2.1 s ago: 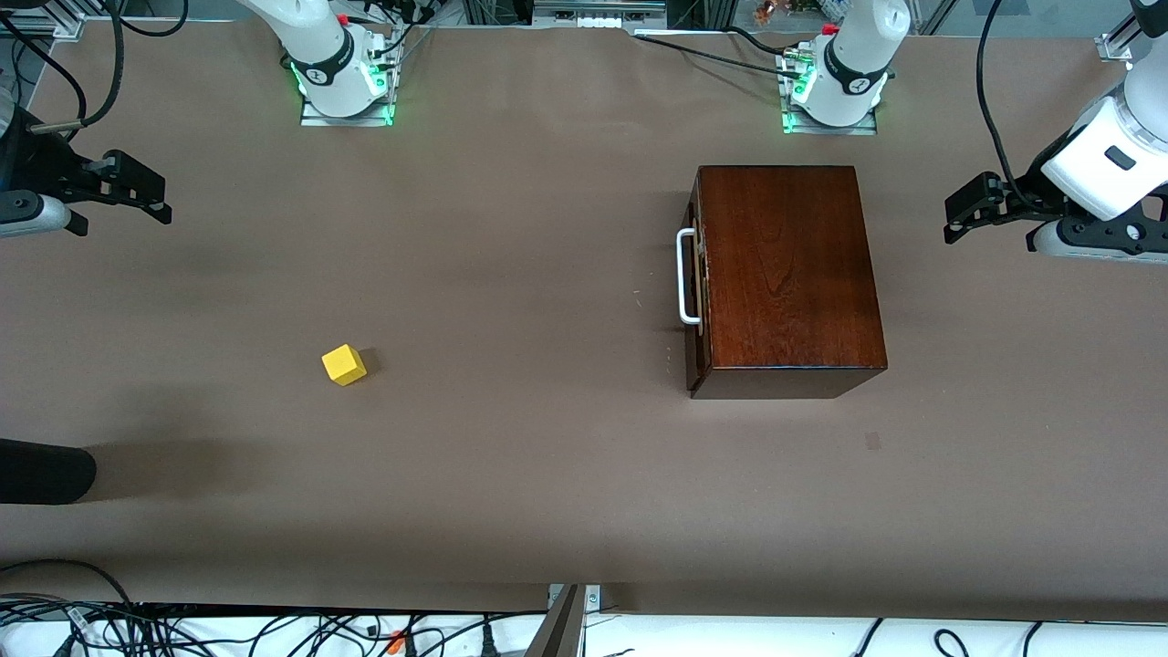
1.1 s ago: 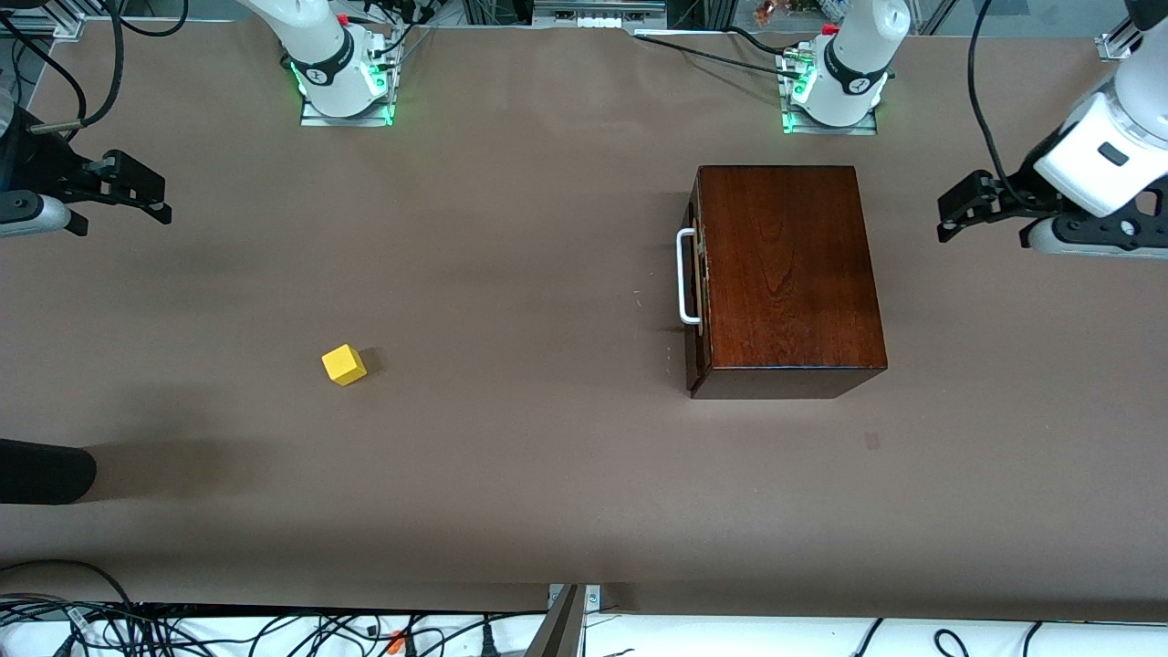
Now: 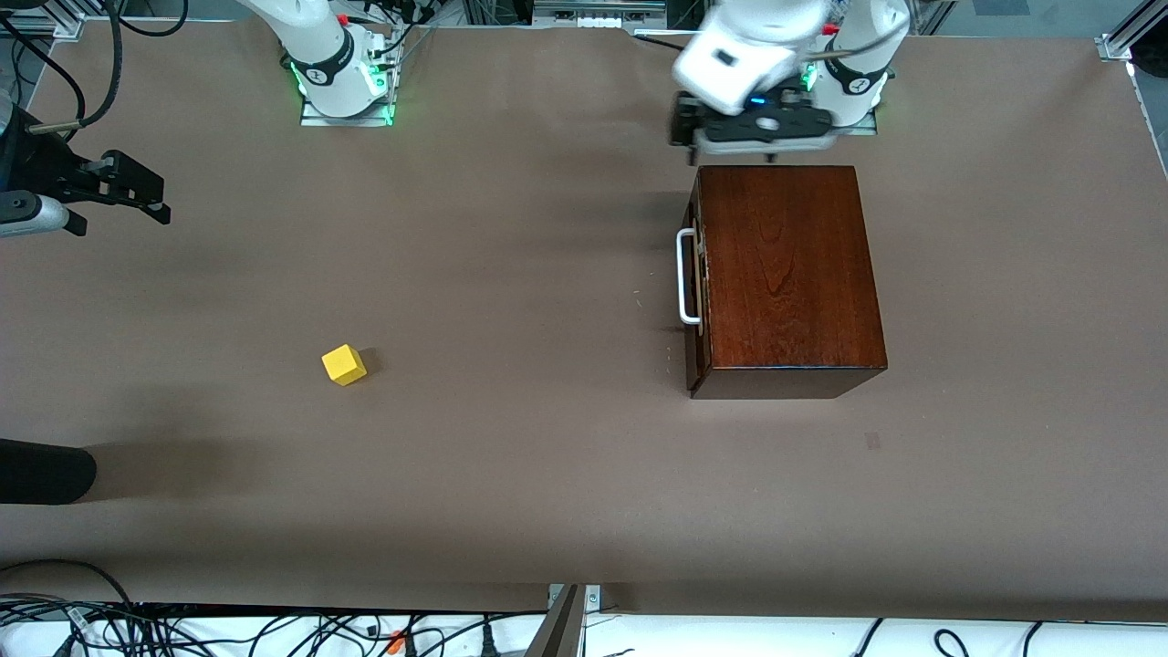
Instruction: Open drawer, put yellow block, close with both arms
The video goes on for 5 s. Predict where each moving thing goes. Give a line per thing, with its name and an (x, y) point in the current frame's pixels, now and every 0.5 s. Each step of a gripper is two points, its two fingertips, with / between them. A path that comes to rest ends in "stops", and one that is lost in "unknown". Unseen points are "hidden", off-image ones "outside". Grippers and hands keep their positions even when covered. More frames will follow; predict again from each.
wooden drawer with white handle: (766, 277) (766, 277) (766, 277) (766, 277) (766, 277) (766, 277) (766, 277) (765, 277) (763, 277) (755, 277) (739, 277)
robot's left gripper: (690, 158)/(761, 154) (613, 171)/(676, 165) (599, 226)/(656, 220) (610, 253)/(664, 247) (630, 265)/(681, 260) (636, 273)/(686, 269) (639, 284)/(688, 281) (636, 288)/(685, 285) (634, 290)/(683, 286) (627, 291)/(677, 287) (605, 289)/(655, 286)

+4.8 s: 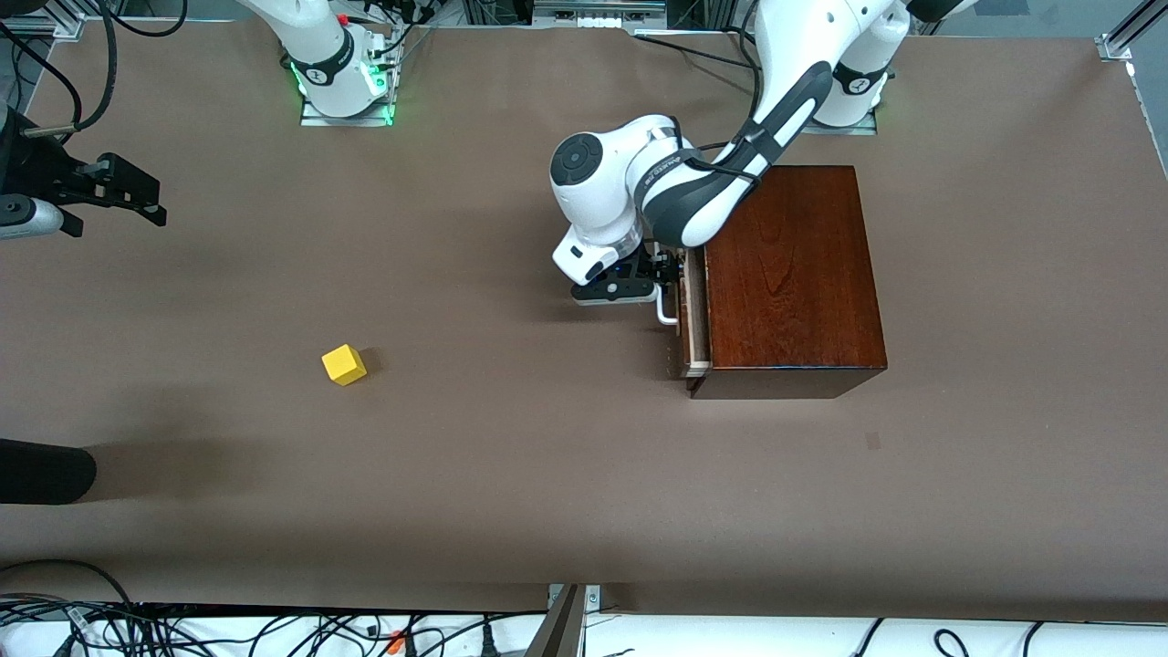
wooden drawer with white handle: (745, 277) (727, 277) (714, 277) (704, 277) (692, 277) (681, 277) stops
robot's left gripper: (613, 290)/(663, 287) (591, 288)/(641, 285) (583, 287)/(632, 284) (573, 285)/(623, 282) (557, 283)/(607, 280) (549, 285)/(598, 281) (546, 283)/(596, 280) (531, 251)/(583, 247) (606, 210)/(672, 203) (736, 231)/(807, 222) (879, 252)/(952, 249)
robot's right gripper: (84, 229)/(161, 220) (84, 230)/(161, 220) (84, 230)/(161, 220) (84, 230)/(161, 220) (83, 230)/(160, 220) (83, 230)/(160, 220) (83, 230)/(160, 221) (84, 243)/(161, 234) (131, 265)/(203, 254) (219, 300)/(281, 277) (263, 339)/(316, 314)

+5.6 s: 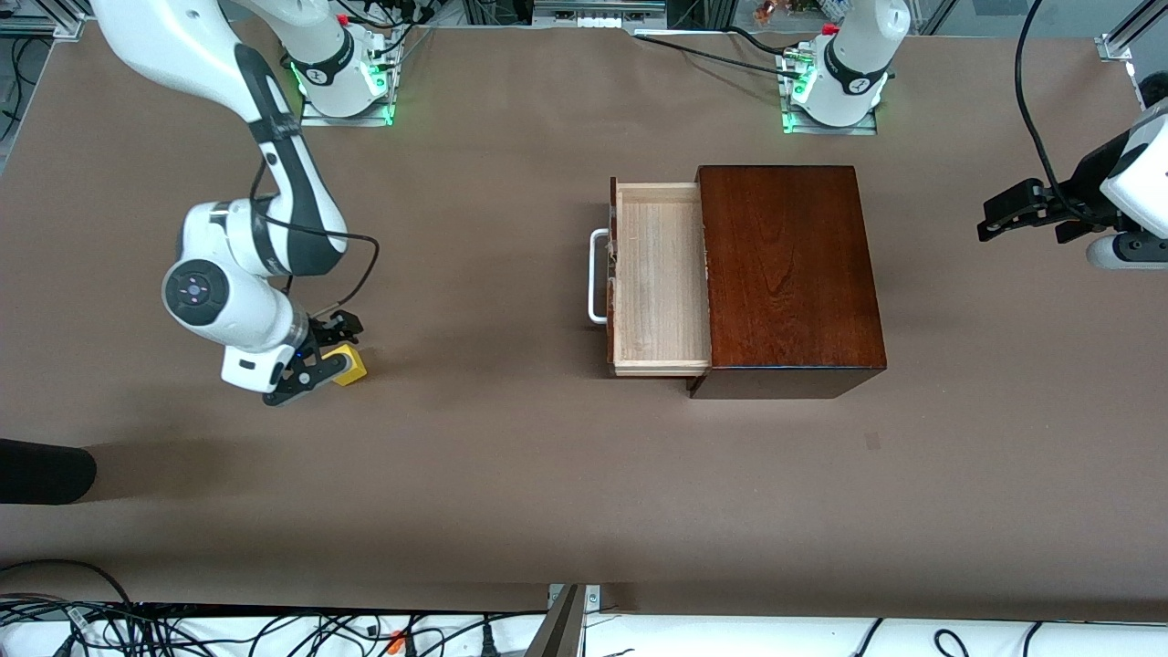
yellow block: (343, 365) (343, 365) (344, 365) (345, 365) (347, 368) (369, 372) (427, 344) (497, 291) (561, 255) (605, 236) (628, 242)
robot's right gripper: (302, 365)/(350, 340) (321, 376)/(365, 351) (322, 379)/(364, 351) (325, 375)/(361, 352) (328, 373)/(352, 357) (347, 379)/(371, 360) (408, 356)/(428, 329) (483, 321)/(498, 290) (558, 272)/(569, 240) (598, 240)/(603, 210) (630, 263)/(633, 233)

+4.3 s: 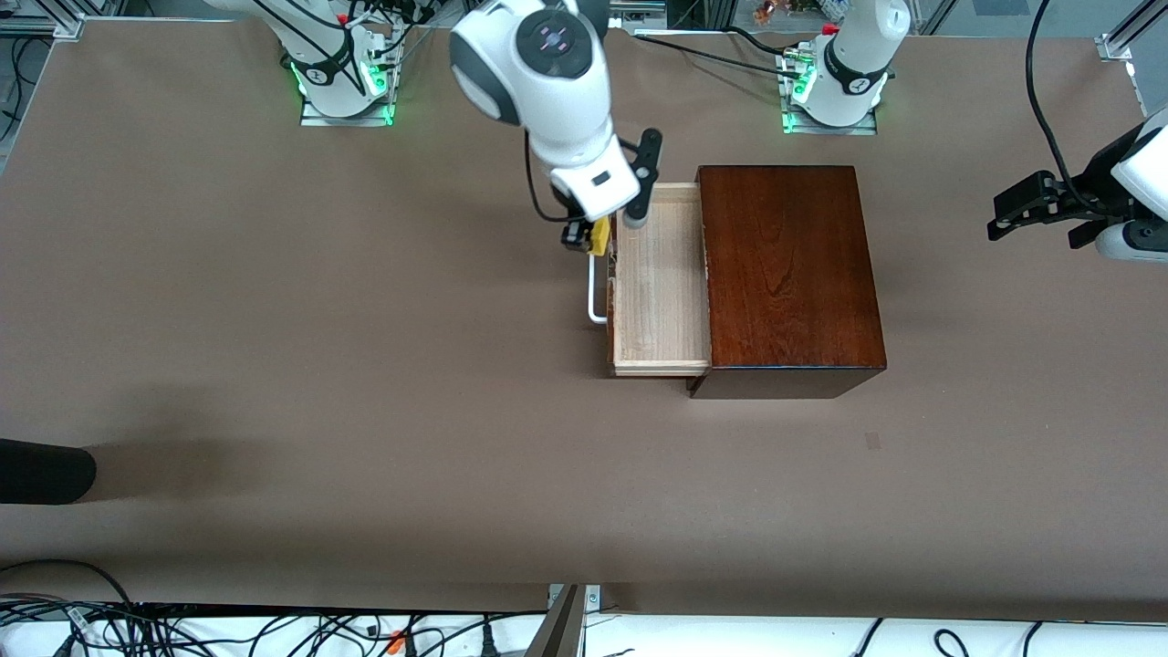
yellow block: (595, 235) (626, 237) (632, 252) (636, 260) stops
robot's left gripper: (993, 232)/(1068, 239) (994, 232)/(1069, 239) (994, 232)/(1069, 239) (994, 233)/(1069, 239) (994, 233)/(1069, 239) (994, 233)/(1069, 239) (979, 231)/(1055, 240) (886, 209)/(960, 233) (740, 191)/(796, 236) (603, 184)/(633, 238) (580, 195)/(590, 248)
robot's right gripper: (584, 248)/(592, 217) (623, 247)/(627, 217) (633, 272)/(635, 244) (639, 268)/(639, 240) (639, 272)/(639, 245) (639, 285)/(639, 238) (586, 296)/(598, 243) (406, 288)/(447, 227) (272, 258)/(339, 209) (121, 224)/(200, 192) (98, 218)/(175, 198)

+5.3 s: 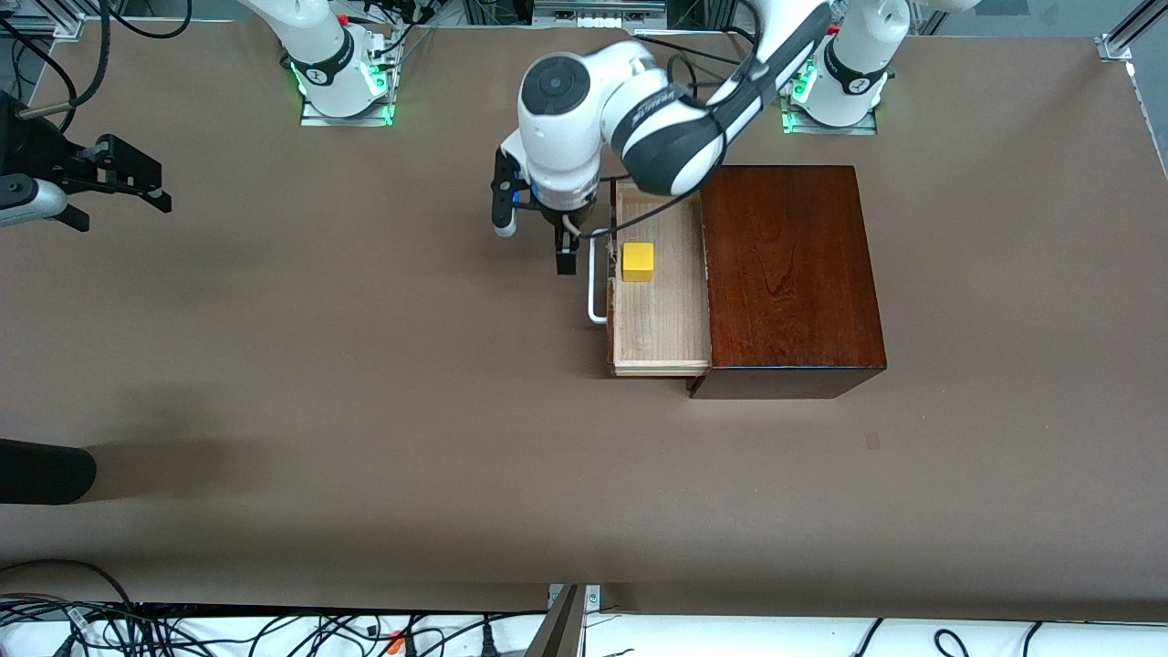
yellow block: (637, 261) (637, 261) (637, 261) (638, 262) (647, 264) (661, 264) (681, 263) hidden hidden hidden hidden
wooden drawer with white handle: (677, 277) (677, 277) (678, 277) (679, 277) (688, 278) (703, 279) (723, 279) (762, 278) stops
robot's left gripper: (571, 217)/(570, 267) (583, 243)/(579, 292) (597, 247)/(596, 296) (604, 247)/(602, 296) (615, 252)/(616, 302) (626, 253)/(628, 303) (649, 252)/(652, 302) (684, 258)/(692, 309) (693, 261)/(702, 312) (646, 248)/(670, 296) (664, 232)/(714, 273)
robot's right gripper: (90, 224)/(166, 207) (87, 224)/(163, 212) (86, 232)/(163, 221) (82, 239)/(159, 228) (78, 239)/(155, 229) (71, 238)/(148, 229) stops

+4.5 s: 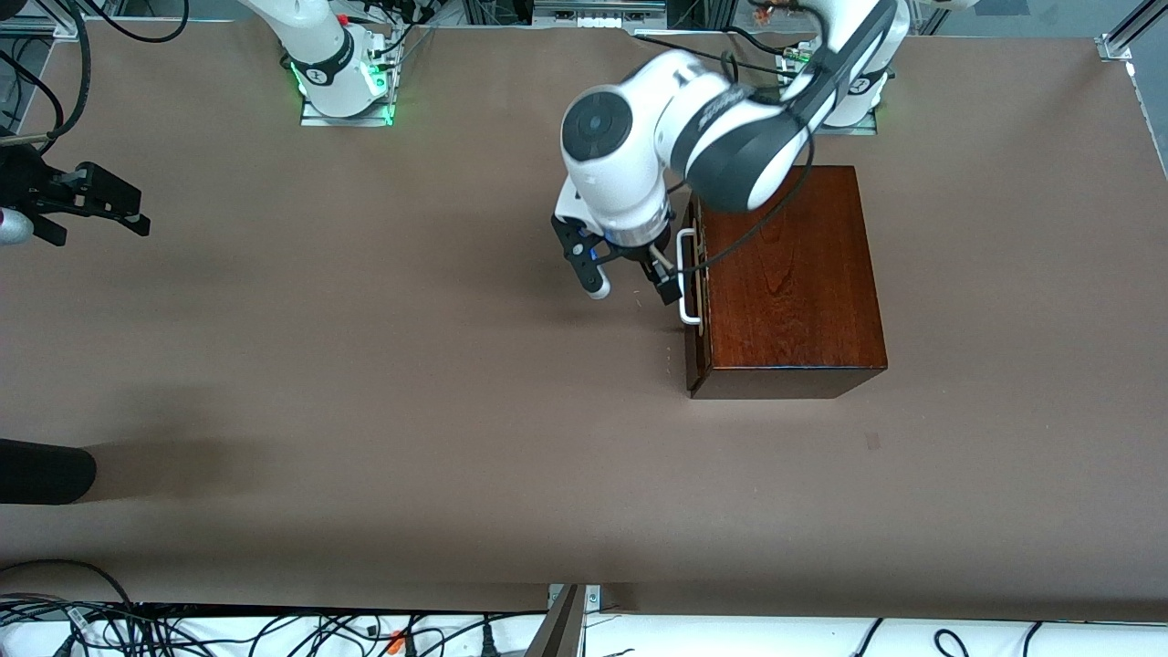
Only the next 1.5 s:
robot's left gripper: (643, 246)/(669, 293) (673, 232)/(725, 271) (796, 245)/(871, 274) (886, 250)/(965, 262)

